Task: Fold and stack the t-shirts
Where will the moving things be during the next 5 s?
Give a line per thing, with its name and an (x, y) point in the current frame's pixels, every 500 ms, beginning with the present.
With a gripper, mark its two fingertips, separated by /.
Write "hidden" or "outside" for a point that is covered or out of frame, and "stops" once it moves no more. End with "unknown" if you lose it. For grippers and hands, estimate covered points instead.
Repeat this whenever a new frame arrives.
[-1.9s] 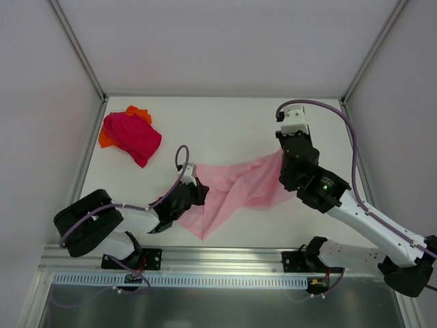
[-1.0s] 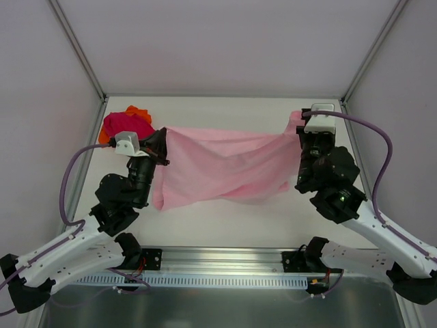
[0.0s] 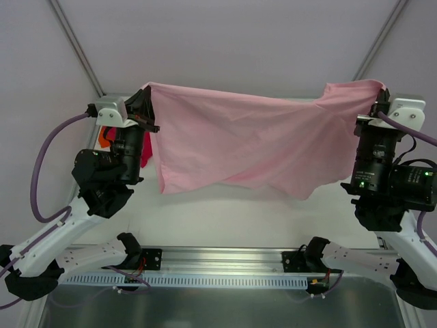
pink t-shirt: (256, 139) (254, 139) (265, 152) (253, 178) (260, 178) (262, 178) (249, 187) (242, 195) (233, 192) (230, 186) (228, 169)
left gripper: (148, 85)/(151, 87) (141, 90)/(144, 92) (139, 102)/(141, 105) (160, 120)/(162, 122) (163, 130)/(164, 132) (149, 137)/(150, 139) (149, 141)/(150, 143) (171, 139)/(173, 142) (180, 137)/(181, 139) (174, 123)/(176, 125) (172, 102)/(175, 103)
right gripper: (383, 88)/(386, 89) (400, 89)/(404, 89) (419, 97)/(423, 97) (379, 112)/(383, 111) (381, 122)/(386, 121) (395, 128)/(400, 126) (373, 126)/(377, 124) (320, 124)/(323, 122) (267, 123)/(270, 121) (260, 121)/(262, 121) (261, 118)/(263, 118)

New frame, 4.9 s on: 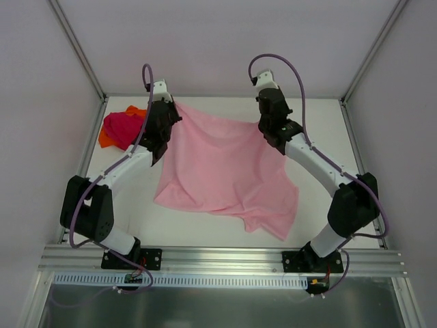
pink t-shirt: (228, 169) (227, 168) (226, 167) (223, 163) (220, 158) (219, 158) (221, 165) (222, 170) stops
left gripper: (172, 102)/(175, 103) (175, 104)/(178, 105) (172, 109)/(175, 110) (168, 109)/(171, 110) (165, 106)/(167, 108) (165, 108)/(167, 110) (170, 119)/(173, 121) (170, 130)/(172, 133) (163, 126)/(170, 137) (160, 115)/(174, 138) (172, 141)/(184, 163)
right gripper: (261, 118)/(264, 118) (260, 118)/(263, 118) (261, 118)/(264, 118) (263, 113)/(265, 113) (264, 106)/(267, 106) (264, 105)/(267, 105) (262, 112)/(265, 112) (264, 119)/(274, 119) (268, 132)/(284, 130) (262, 156)/(279, 153) (248, 183)/(266, 177)

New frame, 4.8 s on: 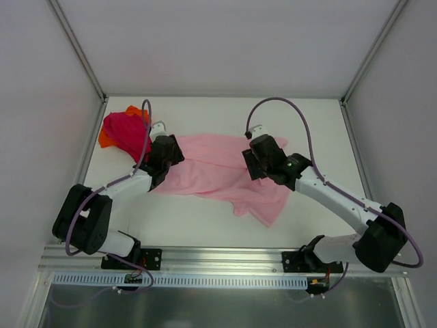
left gripper: (172, 135)/(184, 159) (173, 149)/(184, 169) (173, 162)/(184, 180) (170, 165)/(182, 183) (162, 170)/(176, 187) (168, 167)/(182, 184) (162, 175)/(178, 191) (157, 182)/(172, 197) (154, 188)/(166, 198) (152, 194)/(159, 198) (151, 196)/(155, 198)
right gripper: (252, 178)/(269, 173) (243, 190)/(263, 183) (234, 202)/(258, 192) (230, 202)/(250, 194) (232, 200)/(251, 192) (232, 200)/(251, 193) (233, 201)/(251, 194) (234, 203)/(252, 195) (236, 204)/(255, 196) (238, 204)/(257, 197) (239, 205)/(250, 201)

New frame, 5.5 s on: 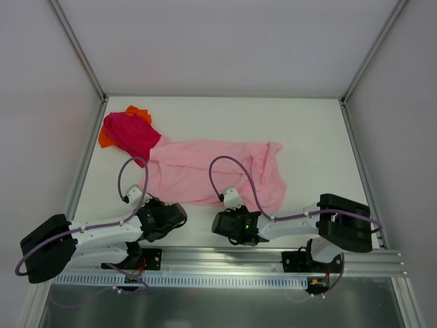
pink t-shirt: (216, 174) (216, 172) (217, 176) (214, 176) (211, 177) (209, 178) (212, 178) (215, 175) (217, 172) (218, 166) (218, 156)
left gripper: (150, 197)/(154, 199) (154, 187)/(158, 189) (155, 180)/(159, 182) (152, 176)/(155, 178) (147, 172)/(149, 174) (147, 171)/(150, 174) (153, 166)/(156, 168) (155, 152)/(158, 154) (157, 144)/(160, 146) (158, 137)/(161, 139) (158, 131)/(161, 133)
right gripper: (240, 206)/(244, 205) (254, 186)/(258, 185) (266, 181)/(270, 181) (265, 179)/(269, 178) (262, 176)/(266, 175) (261, 175)/(265, 174) (258, 174)/(262, 173) (253, 167)/(257, 166) (249, 155)/(254, 154) (249, 143)/(253, 142) (254, 132)/(258, 131)

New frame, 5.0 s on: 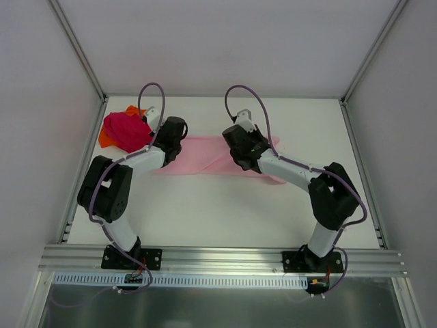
pink t-shirt: (218, 156) (217, 154) (217, 156) (217, 156) (217, 156) (217, 156) (217, 156) (217, 156) (219, 161) (222, 168) (223, 175)
left gripper: (158, 131)/(161, 133) (157, 130)/(160, 132) (149, 127)/(164, 134) (167, 119)/(183, 135) (186, 121)/(198, 142) (194, 130)/(203, 149) (194, 134)/(203, 151) (193, 138)/(202, 154) (193, 148)/(201, 163) (193, 159)/(201, 175) (204, 173)/(211, 191)
right gripper: (254, 132)/(258, 131) (253, 127)/(257, 126) (251, 123)/(267, 116) (251, 120)/(268, 113) (246, 133)/(267, 118) (242, 158)/(266, 129) (241, 171)/(265, 145) (237, 174)/(261, 163) (238, 171)/(262, 165) (241, 166)/(263, 162) (238, 156)/(259, 155)

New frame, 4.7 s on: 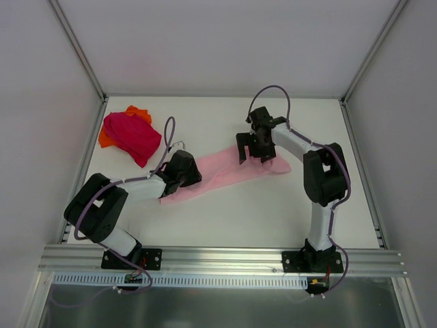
left gripper: (193, 164)/(201, 180) (213, 179)/(218, 199) (231, 186)/(233, 210) (227, 177)/(227, 198) (210, 170)/(210, 189) (205, 172)/(207, 189) (204, 175)/(206, 190) (204, 178)/(207, 191) stops
right gripper: (242, 163)/(264, 161) (235, 151)/(255, 150) (234, 153)/(254, 153) (244, 154)/(264, 151) (252, 172)/(276, 169) (245, 168)/(264, 165) (241, 159)/(254, 157) (240, 154)/(250, 152) (243, 153)/(252, 151) (248, 151)/(254, 149) (247, 144)/(250, 144)

